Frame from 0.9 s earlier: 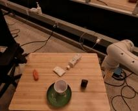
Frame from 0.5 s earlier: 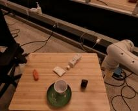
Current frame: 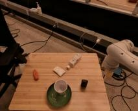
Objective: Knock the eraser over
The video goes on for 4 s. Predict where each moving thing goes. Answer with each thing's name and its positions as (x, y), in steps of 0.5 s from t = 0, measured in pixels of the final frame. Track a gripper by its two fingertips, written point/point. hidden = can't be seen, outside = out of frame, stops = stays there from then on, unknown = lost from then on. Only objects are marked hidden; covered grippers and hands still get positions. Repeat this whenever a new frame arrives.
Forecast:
black eraser: (84, 84) (84, 84) (84, 84) (84, 84) (84, 84) (84, 84) (84, 84) (82, 88) (80, 93)
robot's right gripper: (106, 79)/(103, 66) (106, 79)/(103, 66) (106, 77)/(103, 68) (103, 74)/(103, 73) (101, 77)/(100, 76) (97, 84)/(97, 83) (94, 86)/(93, 85) (86, 82)/(85, 81) (79, 81)/(78, 80)

